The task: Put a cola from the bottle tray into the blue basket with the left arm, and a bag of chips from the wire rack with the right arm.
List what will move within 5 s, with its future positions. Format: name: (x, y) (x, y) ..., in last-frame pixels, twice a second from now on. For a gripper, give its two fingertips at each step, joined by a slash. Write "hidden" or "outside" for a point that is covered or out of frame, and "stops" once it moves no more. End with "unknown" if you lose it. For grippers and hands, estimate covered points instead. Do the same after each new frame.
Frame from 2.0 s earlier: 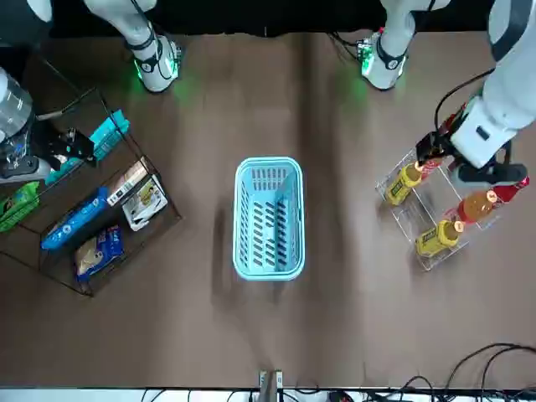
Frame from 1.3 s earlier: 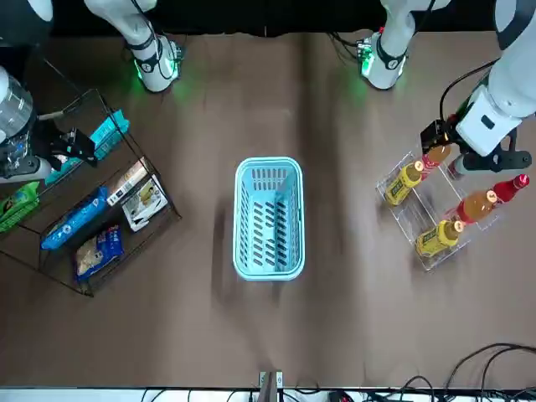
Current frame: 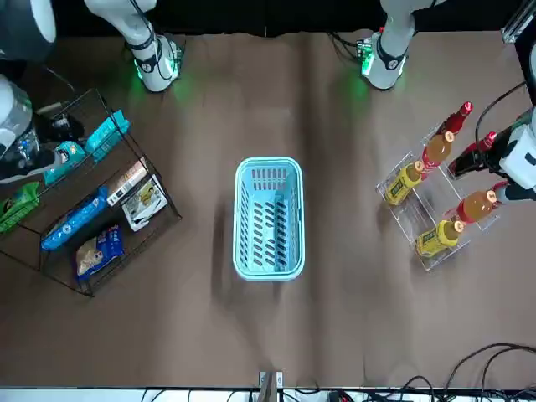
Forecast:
red cola bottle: (471, 157) (471, 157) (471, 157) (471, 157) (471, 157) (470, 157) (472, 157) (464, 147) (454, 135) (425, 130) (348, 140)
teal bag of chips: (64, 162) (64, 162) (63, 162) (61, 162) (58, 161) (54, 158) (54, 158) (53, 155) (53, 152) (56, 149) (88, 146)
left gripper: (75, 144)/(83, 131) (74, 155)/(83, 143) (71, 161)/(82, 150) (66, 161)/(78, 149) (64, 158)/(72, 150) (61, 157)/(67, 151) (61, 157)/(67, 151) (60, 153)/(66, 147) (59, 150)/(64, 142) (60, 146)/(65, 137) (90, 143)/(95, 135)
right gripper: (451, 168)/(461, 175) (464, 148)/(479, 154) (471, 138)/(487, 143) (473, 139)/(490, 146) (477, 140)/(489, 147) (480, 142)/(488, 147) (484, 142)/(491, 147) (474, 129)/(482, 134) (462, 115)/(470, 120) (430, 108)/(439, 113) (344, 125)/(353, 129)

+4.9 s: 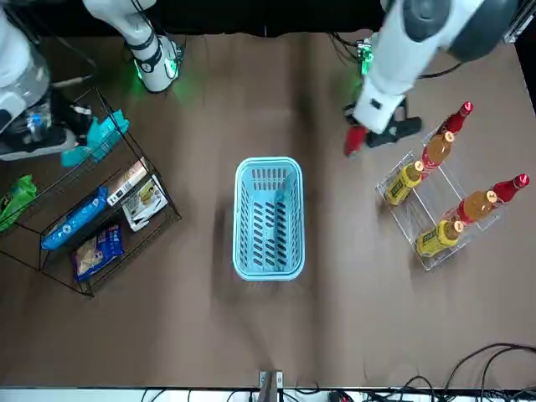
red cola bottle: (355, 138) (303, 149) (293, 158) (287, 166) (282, 174) (281, 180) (278, 185) (275, 190) stops
teal bag of chips: (81, 145) (132, 153) (176, 183) (219, 213) (257, 241) (265, 256) stops
left gripper: (83, 142)/(88, 133) (133, 151)/(138, 143) (177, 180)/(182, 173) (221, 211)/(226, 204) (258, 238)/(264, 231) (254, 248)/(263, 234) (214, 242)/(223, 226) (142, 206)/(149, 188) (114, 189)/(118, 172) (97, 178)/(97, 162) (83, 167)/(80, 152)
right gripper: (351, 123)/(360, 127) (298, 135)/(307, 139) (288, 145)/(298, 149) (282, 155)/(292, 159) (277, 165)/(286, 168) (276, 171)/(285, 174) (272, 176)/(282, 179) (268, 179)/(281, 183) (284, 177)/(297, 182) (306, 174)/(317, 180) (334, 170)/(344, 176)

